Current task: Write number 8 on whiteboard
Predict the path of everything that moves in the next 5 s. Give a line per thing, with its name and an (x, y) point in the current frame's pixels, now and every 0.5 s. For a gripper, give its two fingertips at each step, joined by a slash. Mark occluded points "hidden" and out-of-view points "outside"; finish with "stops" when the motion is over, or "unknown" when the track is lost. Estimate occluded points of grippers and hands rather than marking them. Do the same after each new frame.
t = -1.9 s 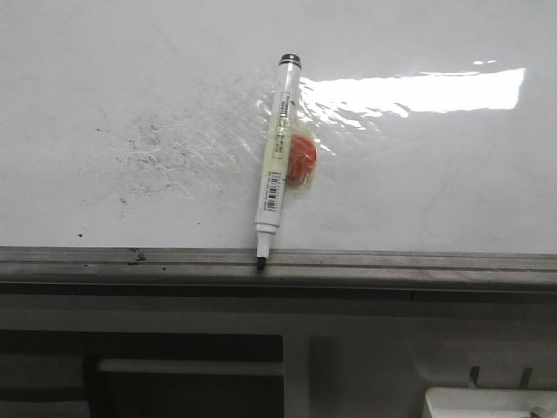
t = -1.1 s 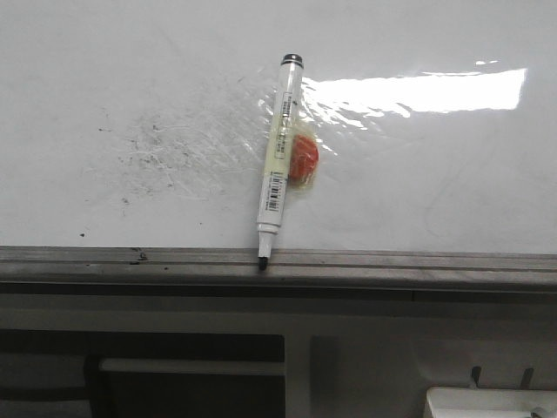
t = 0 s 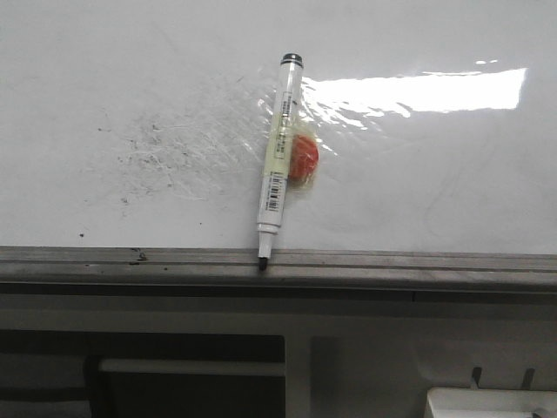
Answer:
white marker with red magnet: (280, 159) (280, 159) (280, 159) (280, 159) (280, 159) (281, 154) (277, 93) (190, 22) hidden hidden hidden
left gripper: outside outside outside outside outside (308, 145)/(278, 198) (249, 201)/(231, 155) (155, 165)/(144, 87) outside outside outside

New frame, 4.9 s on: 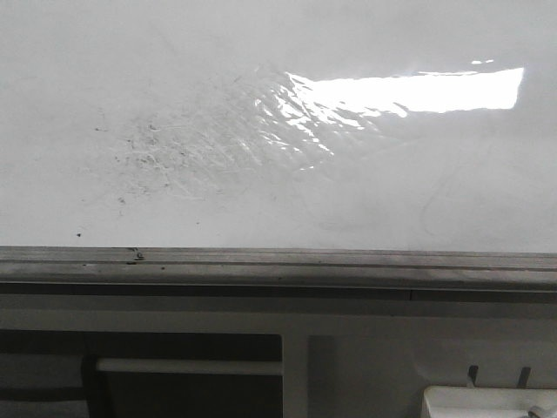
white marker with red magnet: hidden hidden hidden (492, 0) (488, 0) (484, 0) hidden (374, 0) (337, 0) (300, 0) (284, 11)
left gripper: outside outside outside outside outside outside outside (285, 226)/(235, 122) (292, 202)/(256, 117) (294, 181)/(267, 110) (283, 170)/(253, 112)
right gripper: outside outside outside (458, 28)/(454, 7) (462, 16)/(457, 4) (466, 5)/(459, 1) outside (433, 42)/(405, 0) (391, 66)/(358, 12) (353, 87)/(318, 22) outside

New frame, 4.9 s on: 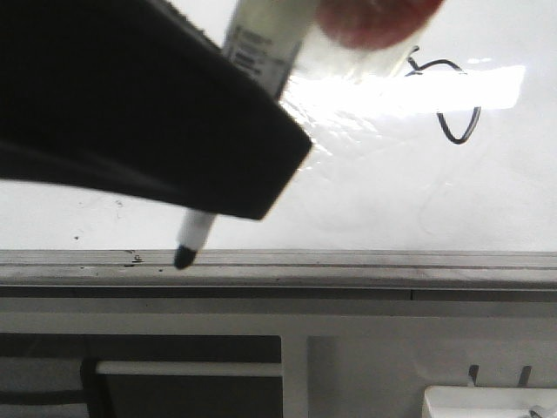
white marker with red magnet: (292, 0) (256, 53) (229, 96) (223, 109) (224, 116) stops
left gripper: (285, 179)/(252, 104) (273, 133)/(254, 141) (265, 96)/(252, 167) (271, 84)/(246, 165) (278, 74)/(272, 157) (224, 39)/(180, 93) outside outside outside outside outside

